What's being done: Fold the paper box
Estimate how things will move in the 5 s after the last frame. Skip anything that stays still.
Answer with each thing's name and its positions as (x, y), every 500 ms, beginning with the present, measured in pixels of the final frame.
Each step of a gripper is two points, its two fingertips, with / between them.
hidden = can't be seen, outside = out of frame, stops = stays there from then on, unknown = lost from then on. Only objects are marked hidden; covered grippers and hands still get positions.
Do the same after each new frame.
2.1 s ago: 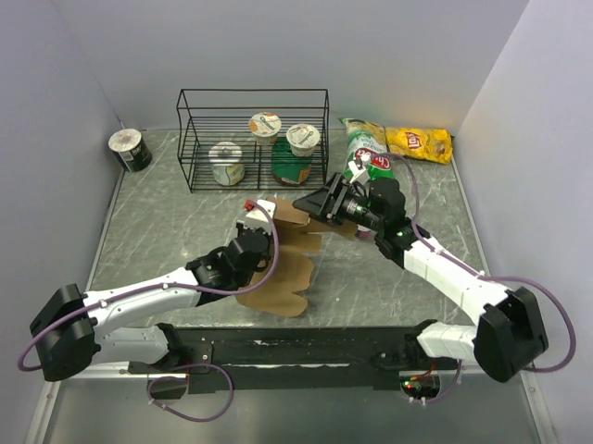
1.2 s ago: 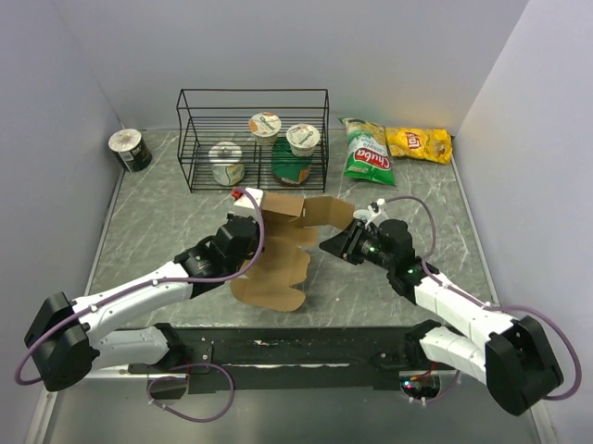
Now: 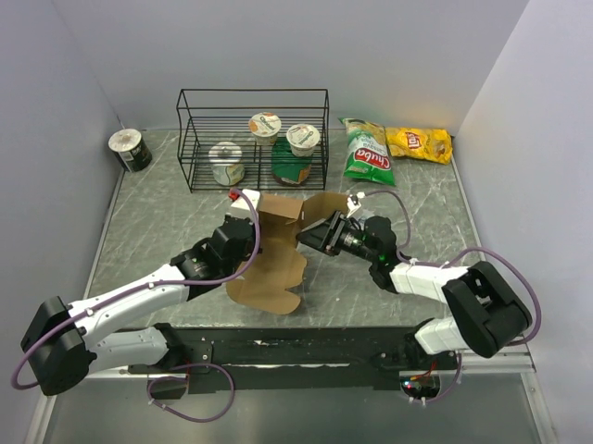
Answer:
brown cardboard box: (277, 250) (276, 248) (276, 246) (271, 242) (270, 243) (268, 242) (265, 243) (264, 245) (266, 243) stops
robot's left gripper: (259, 226)/(259, 226) (257, 225)/(257, 226) (257, 225)/(257, 225) (250, 218)/(250, 218) (252, 217)/(252, 217) (251, 218)/(251, 218) (248, 217)/(248, 217) (244, 219)/(245, 219) (248, 220)/(248, 220) (251, 213)/(251, 213) (252, 213)/(252, 213)
robot's right gripper: (296, 235)/(301, 239) (293, 233)/(295, 235) (293, 231)/(296, 234) (322, 224)/(339, 212) (328, 215)/(351, 202) (322, 222)/(327, 217) (301, 230)/(303, 228) (280, 229)/(285, 225) (292, 233)/(313, 215) (340, 184)/(363, 176) (311, 220)/(326, 202)

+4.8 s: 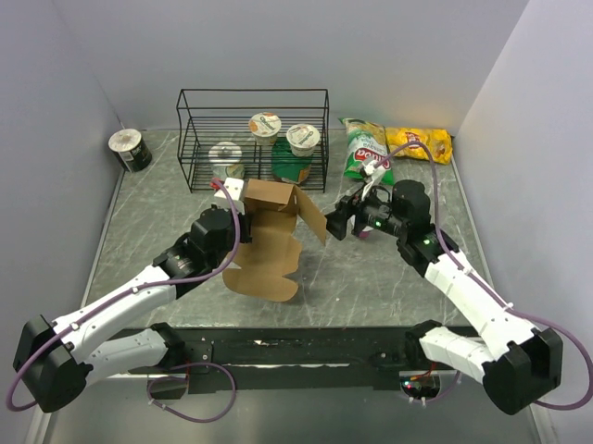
brown cardboard box: (268, 239) (266, 240) (266, 242) (268, 243) (270, 243) (275, 241) (280, 238) (281, 237) (275, 237) (270, 242) (272, 254)
robot's left gripper: (251, 213)/(251, 213) (252, 213)/(252, 213) (254, 214)/(254, 214) (256, 216)/(256, 216) (255, 216)/(255, 216) (256, 217)/(256, 217) (257, 217)/(257, 217) (257, 217)/(257, 217) (256, 214)/(256, 214) (251, 217)/(251, 217) (269, 228)/(269, 228)
robot's right gripper: (318, 219)/(335, 205) (293, 230)/(307, 211) (286, 218)/(306, 201) (278, 215)/(300, 199) (275, 211)/(299, 197) (287, 202)/(301, 197) (298, 193)/(301, 192) (301, 192)/(301, 192) (301, 194)/(301, 194) (294, 208)/(323, 198) (299, 221)/(320, 210)

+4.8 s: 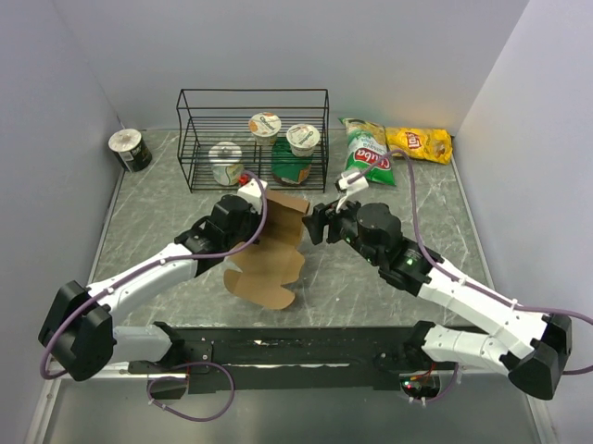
brown cardboard box: (271, 250) (274, 262) (274, 267) (273, 273) (272, 278) (273, 275) (272, 272) (268, 272) (266, 268) (265, 266) (269, 274)
robot's left gripper: (261, 223)/(261, 223) (276, 236)/(276, 236) (278, 240)/(278, 241) (277, 246)/(277, 246) (274, 253)/(274, 253) (280, 248)/(280, 248) (275, 248)/(275, 248) (275, 248)/(275, 248) (272, 250)/(274, 251) (265, 223)/(288, 238) (264, 217)/(286, 231)
robot's right gripper: (303, 218)/(326, 206) (286, 224)/(306, 207) (284, 227)/(298, 212) (281, 233)/(290, 220) (277, 240)/(285, 228) (276, 246)/(292, 223) (297, 241)/(316, 222) (298, 246)/(312, 229) (301, 234)/(304, 231) (306, 235)/(307, 235) (310, 247)/(312, 246)

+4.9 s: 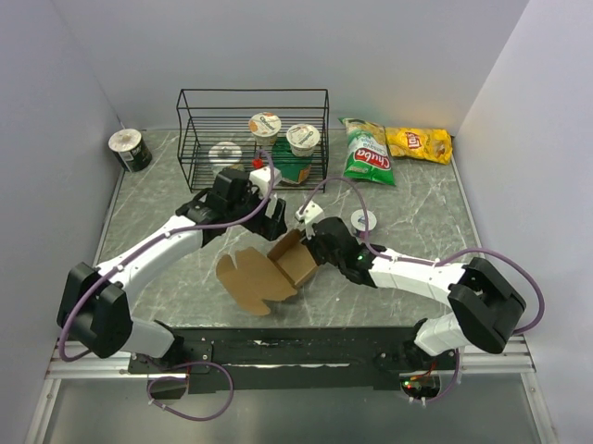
brown cardboard box: (269, 273) (271, 279) (271, 276) (276, 275) (275, 285) stops
robot's left gripper: (263, 215)/(285, 230) (278, 244)/(294, 257) (281, 253)/(283, 255) (284, 256)/(284, 256) (286, 261)/(286, 261) (289, 265)/(290, 266) stops
robot's right gripper: (310, 245)/(311, 244) (309, 254)/(310, 253) (306, 260)/(308, 257) (308, 255)/(327, 245) (320, 251)/(334, 249) (302, 254)/(314, 251) (299, 256)/(311, 254) (298, 256)/(310, 255) (314, 255)/(330, 251) (307, 274)/(322, 266) (311, 266)/(315, 264)

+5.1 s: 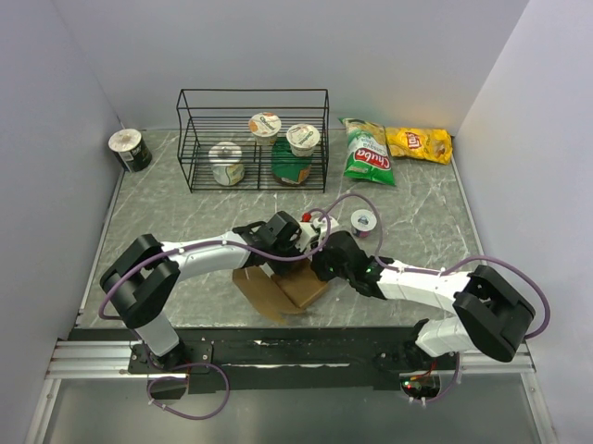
brown cardboard box: (280, 284) (290, 271) (292, 272) (293, 273) (294, 266) (294, 257) (289, 249) (289, 249) (289, 249) (288, 251) (287, 254)
robot's left gripper: (288, 266)/(290, 269) (286, 225)/(308, 244) (256, 186)/(286, 197) (193, 229)/(223, 222) (239, 272)/(263, 263) (268, 242)/(291, 237) (234, 197)/(259, 192) (209, 213)/(236, 211) (242, 242)/(262, 249) (253, 257)/(273, 261) (257, 252)/(271, 255)
robot's right gripper: (312, 265)/(314, 264) (323, 257)/(324, 257) (328, 268)/(332, 268) (314, 259)/(340, 262) (339, 263)/(361, 267) (313, 285)/(335, 284) (315, 271)/(341, 263) (311, 228)/(330, 211) (302, 232)/(313, 212) (304, 225)/(307, 219) (306, 229)/(307, 226)

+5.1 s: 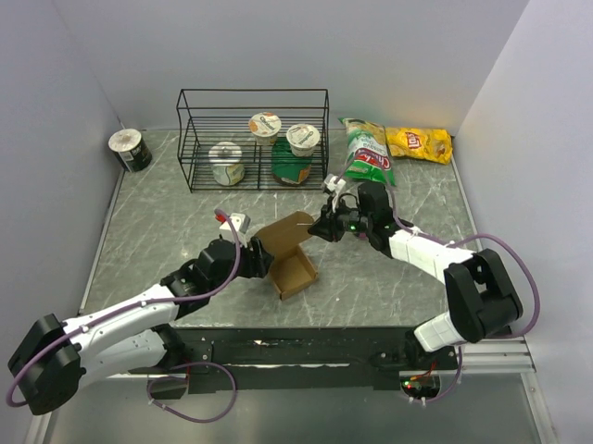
brown cardboard box: (287, 254) (285, 253) (288, 250) (290, 245) (292, 244) (295, 247) (299, 255) (299, 255) (296, 251) stops
robot's left gripper: (254, 252)/(272, 256) (255, 255)/(266, 258) (260, 257)/(260, 257) (261, 255)/(261, 255) (266, 249)/(266, 249) (267, 255)/(267, 255) (270, 260)/(270, 260) (270, 261)/(270, 261) (273, 251)/(273, 251) (277, 249)/(277, 249) (279, 243)/(279, 243)
robot's right gripper: (308, 230)/(309, 227) (310, 229)/(313, 224) (306, 240)/(316, 221) (305, 233)/(308, 228) (303, 248)/(304, 246) (314, 243)/(325, 224) (316, 241)/(323, 226) (317, 241)/(317, 241) stops

